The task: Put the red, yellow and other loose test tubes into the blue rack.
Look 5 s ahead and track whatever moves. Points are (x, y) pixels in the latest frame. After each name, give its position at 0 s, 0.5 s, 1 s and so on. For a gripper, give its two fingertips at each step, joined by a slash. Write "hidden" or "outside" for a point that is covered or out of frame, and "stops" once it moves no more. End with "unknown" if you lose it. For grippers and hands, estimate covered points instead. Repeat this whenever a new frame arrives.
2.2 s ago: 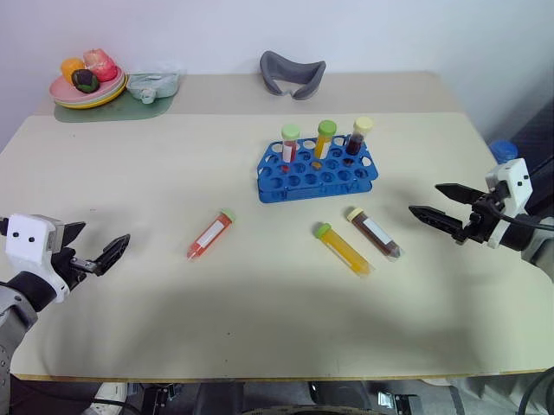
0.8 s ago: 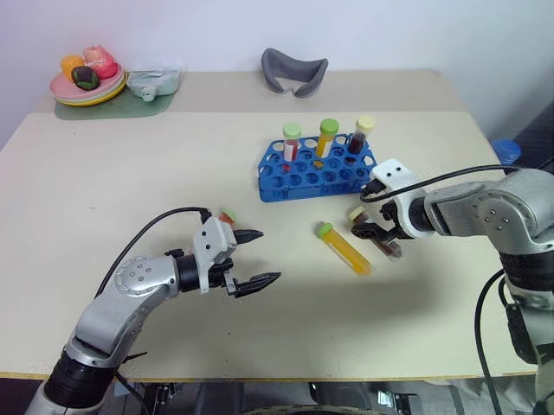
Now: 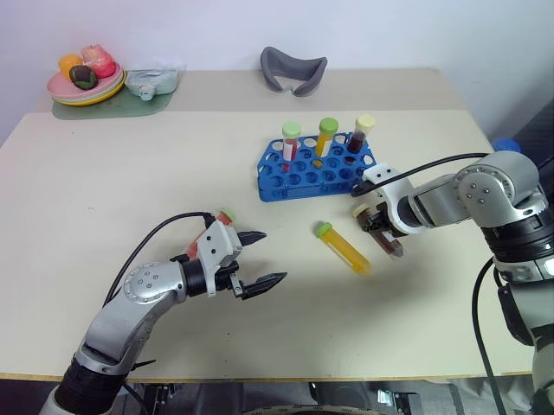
brown test tube with cream cap: (377, 231) (378, 216) (380, 157) (375, 141) (371, 148) (369, 158) (369, 162) (369, 162) (369, 162) (369, 162) hidden
yellow test tube with green cap: (344, 249) (344, 249) (344, 249) (344, 249) (344, 249) (344, 249) (344, 249) (344, 249) (344, 248) (341, 230) (330, 166)
left gripper: (267, 234)/(287, 273) (266, 231)/(287, 269) (260, 208)/(284, 241) (264, 188)/(293, 217) (273, 190)/(301, 221) (272, 195)/(300, 226) (264, 205)/(290, 237) (257, 216)/(280, 249) (255, 224)/(279, 257) (255, 224)/(279, 257) (252, 209)/(278, 240)
right gripper: (364, 227)/(377, 219) (364, 211)/(378, 202) (368, 148)/(385, 140) (367, 129)/(390, 128) (362, 136)/(385, 135) (375, 122)/(412, 119) (349, 185)/(380, 166) (318, 254)/(337, 223) (330, 248)/(350, 229) (330, 228)/(343, 217) (318, 160)/(336, 149)

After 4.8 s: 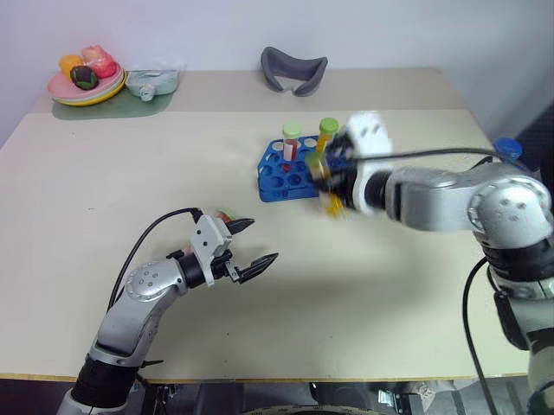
yellow test tube with green cap: (325, 183) (338, 139) (334, 147) (332, 151) (331, 162) stops
red test tube with pale green cap: (210, 235) (210, 235) hidden (210, 235) (210, 235) (210, 235) (210, 235) (203, 228) (243, 193) (311, 137) (295, 149)
left gripper: (255, 220)/(279, 253) (249, 193)/(278, 220) (250, 185)/(280, 214) (252, 189)/(280, 216) (242, 186)/(271, 211) (216, 193)/(243, 216) (204, 215)/(224, 234) (199, 221)/(210, 233) (238, 186)/(253, 197) (304, 130)/(328, 141) (289, 142)/(307, 152)
right gripper: (312, 179)/(325, 163) (328, 131)/(351, 128) (325, 139)/(346, 137) (323, 142)/(345, 141) (321, 113)/(361, 100) (299, 201)/(322, 164) (285, 239)/(298, 197) (278, 242)/(292, 201) (285, 233)/(304, 200) (302, 216)/(330, 197) (308, 215)/(336, 197)

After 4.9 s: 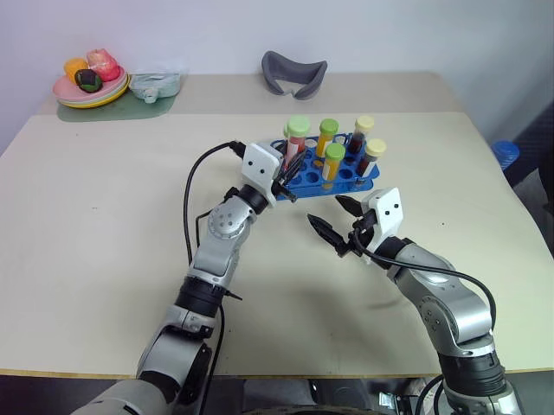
red test tube with pale green cap: (293, 148) (301, 154) (299, 156) (298, 156) (297, 155) (297, 155) (297, 155) (297, 158) (297, 160) (297, 170) (297, 170)
left gripper: (287, 141)/(306, 151) (296, 146)/(314, 156) (293, 149)/(312, 158) (293, 148)/(311, 156) (291, 148)/(309, 156) (291, 149)/(309, 157) (290, 149)/(308, 157) (291, 152)/(308, 160) (291, 155)/(309, 162) (284, 144)/(318, 163) (164, 190)/(198, 208)
right gripper: (307, 214)/(335, 196) (311, 215)/(338, 198) (313, 214)/(341, 197) (313, 214)/(341, 197) (312, 215)/(340, 198) (311, 215)/(339, 198) (311, 215)/(338, 198) (311, 215)/(338, 198) (311, 215)/(338, 198) (313, 214)/(341, 196) (384, 219)/(412, 198)

